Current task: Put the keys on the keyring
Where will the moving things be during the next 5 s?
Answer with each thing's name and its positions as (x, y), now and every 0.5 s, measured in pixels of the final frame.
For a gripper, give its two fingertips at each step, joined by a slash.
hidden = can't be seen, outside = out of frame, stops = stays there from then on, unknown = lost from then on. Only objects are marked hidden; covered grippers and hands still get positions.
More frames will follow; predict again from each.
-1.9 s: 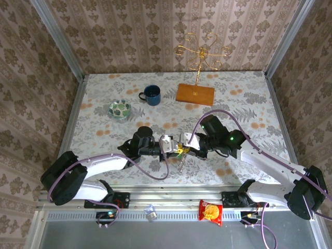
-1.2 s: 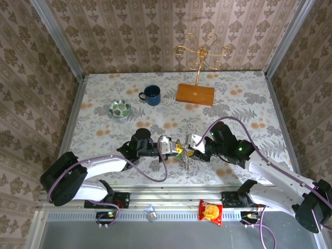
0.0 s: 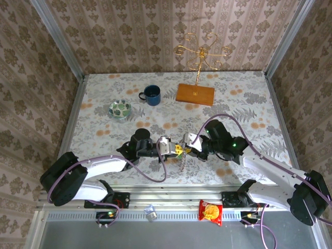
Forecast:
key with solid blue tag: (184, 147) (184, 147) (184, 146) hidden hidden (185, 156) (185, 156) (184, 155) (185, 156) (185, 153) (183, 147)

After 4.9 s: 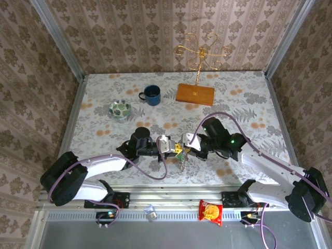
key with solid blue tag: (183, 147) (183, 148) (183, 148) (183, 150) (183, 154) (182, 157) (182, 157) (182, 156) (180, 156) (181, 153) (180, 153)
robot's right gripper: (186, 150)/(186, 150) (187, 154)/(188, 149) (185, 153)/(186, 148) (184, 151)/(185, 147) (183, 150)/(183, 150) (183, 150)/(183, 150) (186, 153)/(186, 149) (188, 155)/(189, 149) (180, 154)/(181, 147) (181, 149)/(182, 148) (184, 148)/(184, 148)

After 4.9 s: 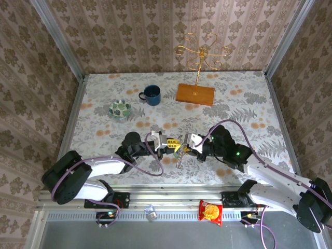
large metal keyring disc: (181, 153) (180, 153) (178, 154) (165, 161) (173, 161) (179, 158) stops
key with green tag: (176, 155) (176, 155) (175, 155) (155, 172) (159, 175) (162, 172) stops
key with solid blue tag: (181, 153) (178, 152) (176, 151) (154, 166) (154, 167) (158, 164) (160, 163) stops
robot's left gripper: (180, 144)/(180, 145) (180, 140)/(181, 148) (157, 124)/(167, 136) (123, 120)/(138, 125) (125, 123)/(139, 127) (126, 125)/(141, 129) (129, 126)/(143, 131) (133, 127)/(147, 132) (136, 127)/(149, 131) stops
robot's right gripper: (184, 148)/(184, 148) (186, 147)/(186, 147) (181, 146)/(181, 146) (167, 153)/(167, 152) (189, 150)/(189, 149) (197, 146)/(197, 145) (201, 143)/(202, 137) (186, 141)/(192, 137) (185, 165)/(191, 166) (182, 169)/(186, 170) (183, 172)/(185, 172)

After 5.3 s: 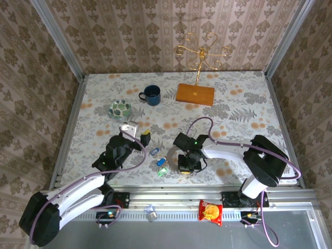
key with green tag: (162, 172) (162, 172) (167, 167) (173, 174) (176, 176) (174, 173) (176, 175) (181, 175) (183, 173) (181, 171) (181, 170)
key with solid blue tag: (161, 162) (160, 163) (166, 161) (175, 179) (179, 178) (178, 175) (178, 177) (182, 175) (186, 172) (184, 171) (183, 170)
robot's left gripper: (135, 126)/(148, 130) (135, 125)/(148, 130) (141, 127)/(151, 132) (165, 136)/(168, 143) (177, 147)/(177, 154) (179, 150)/(178, 154) (179, 151)/(179, 152) (179, 149)/(179, 150) stops
robot's right gripper: (183, 172)/(184, 172) (185, 169)/(185, 169) (185, 157)/(185, 157) (184, 153)/(184, 152) (182, 153)/(182, 152) (179, 152)/(179, 152) (182, 152)/(185, 142) (189, 149)/(191, 143) (186, 151)/(188, 145) (189, 144)/(195, 140) (184, 150)/(189, 151)

